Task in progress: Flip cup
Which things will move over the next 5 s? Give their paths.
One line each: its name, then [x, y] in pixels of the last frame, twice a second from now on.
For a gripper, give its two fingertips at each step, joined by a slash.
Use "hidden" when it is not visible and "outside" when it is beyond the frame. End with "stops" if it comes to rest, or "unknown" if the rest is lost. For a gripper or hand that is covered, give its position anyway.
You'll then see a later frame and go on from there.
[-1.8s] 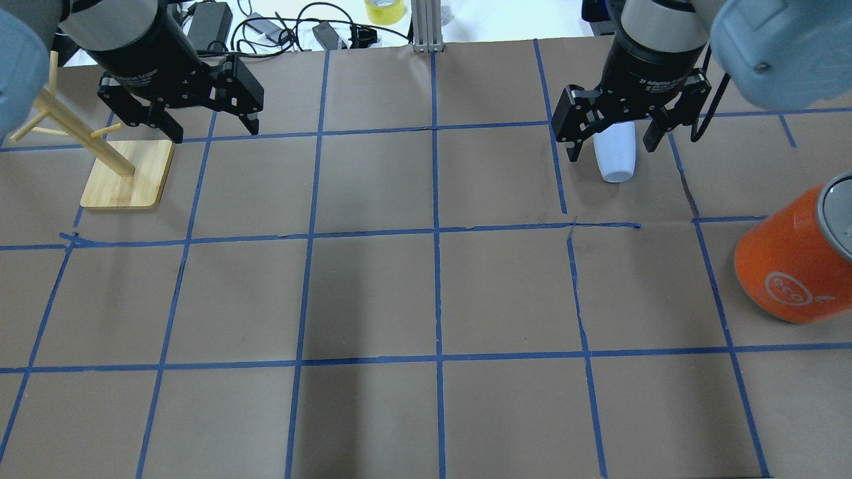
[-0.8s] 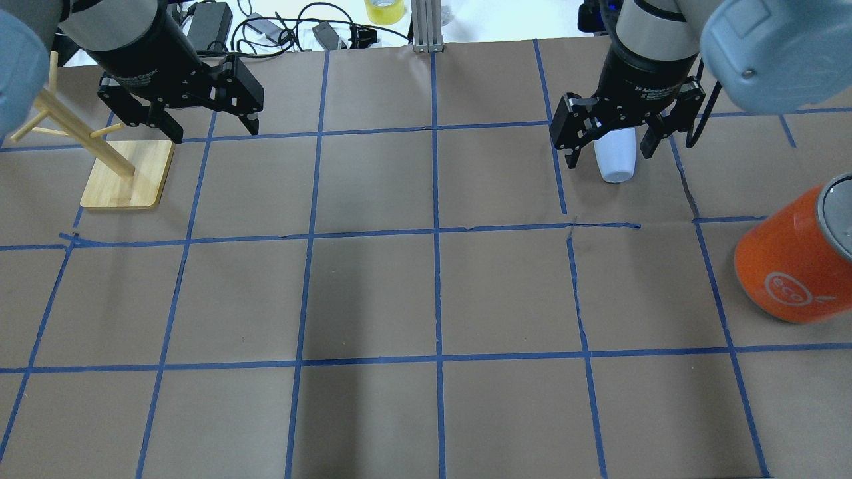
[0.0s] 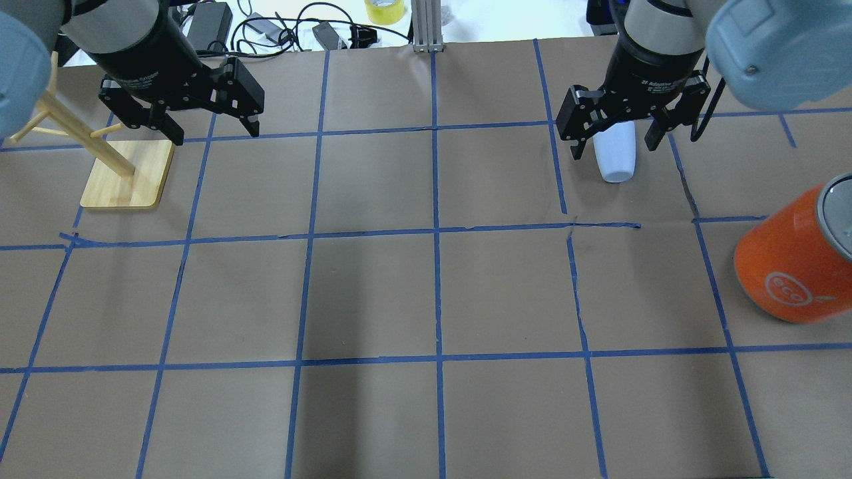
pale blue cup: [615, 150] [615, 150] [615, 150] [615, 150] [615, 150] [615, 150] [615, 150] [616, 148] [602, 129] [530, 128] [456, 149]
robot's right gripper: [577, 154]/[646, 146] [597, 147]/[665, 142] [607, 126]/[669, 121] [621, 118]/[677, 113] [610, 138]/[661, 134] [602, 147]/[649, 145] [595, 151]/[640, 149] [593, 150]/[632, 148] [590, 127]/[627, 123] [507, 139]/[537, 119] [422, 162]/[440, 131]

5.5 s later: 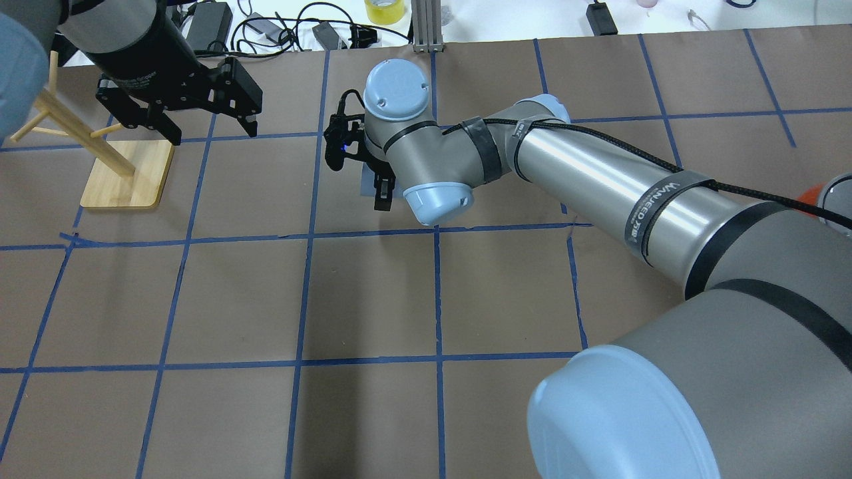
pale blue cup: [390, 178] [387, 188] [385, 199] [382, 204] stops
robot's left gripper: [183, 140]/[252, 131] [183, 140]/[252, 132] [183, 140]/[252, 131] [183, 141]/[252, 132] [183, 141]/[252, 132] [183, 143]/[252, 133] [175, 150]/[240, 140] [234, 152]/[280, 140] [302, 174]/[334, 157] [332, 184]/[357, 164] [347, 197]/[369, 177]
robot's right gripper: [383, 198]/[387, 162] [382, 220]/[381, 184] [381, 224]/[379, 189] [377, 224]/[375, 189] [376, 224]/[374, 182] [371, 208]/[377, 163] [409, 196]/[435, 155] [507, 173]/[555, 149] [556, 173]/[618, 161] [596, 153]/[661, 147] [600, 137]/[666, 132]

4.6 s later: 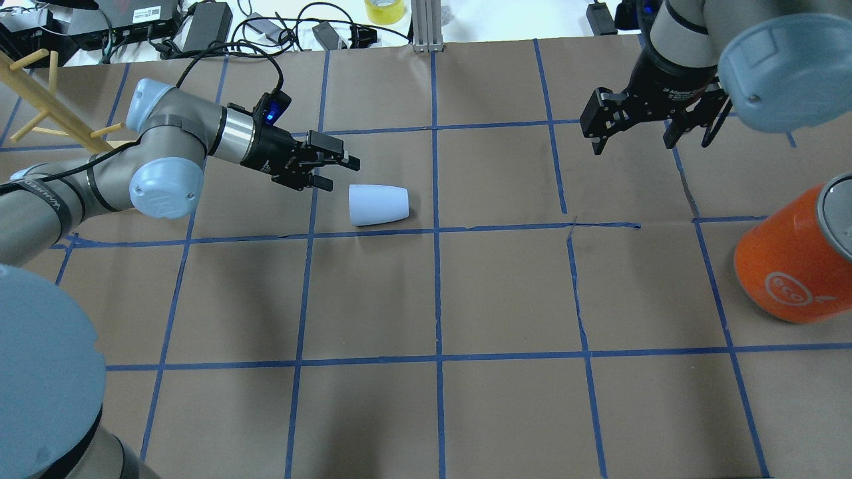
pale blue cup: [378, 205] [378, 205] [379, 204] [384, 200] [389, 190] [354, 170] [288, 158] [243, 155] stops
robot's left gripper: [334, 185]/[359, 165] [349, 198]/[371, 177] [361, 200]/[380, 179] [376, 191]/[384, 181] [384, 175]/[385, 174] [359, 148]/[360, 147] [294, 145]/[296, 144] [257, 145]/[259, 145] [255, 148]/[257, 149] [255, 154]/[259, 154] [232, 141]/[263, 142]

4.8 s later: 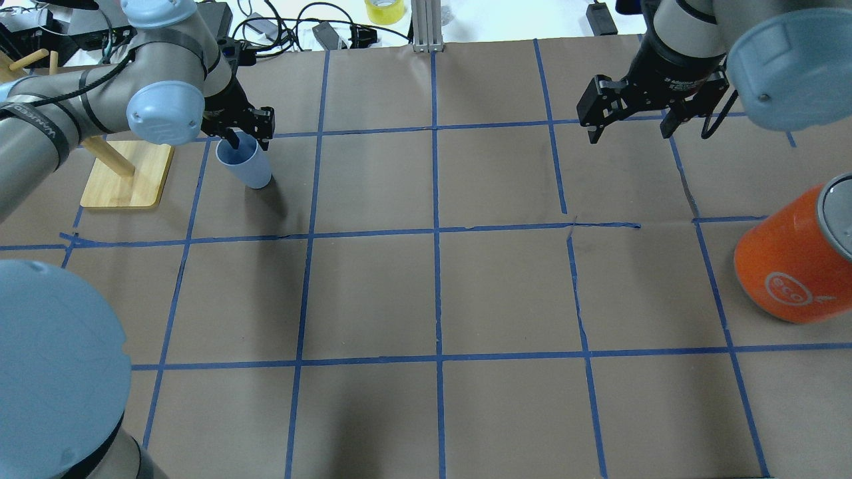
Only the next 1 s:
robot's left gripper: [243, 147]/[262, 148] [223, 133]/[266, 134] [196, 129]/[257, 130]

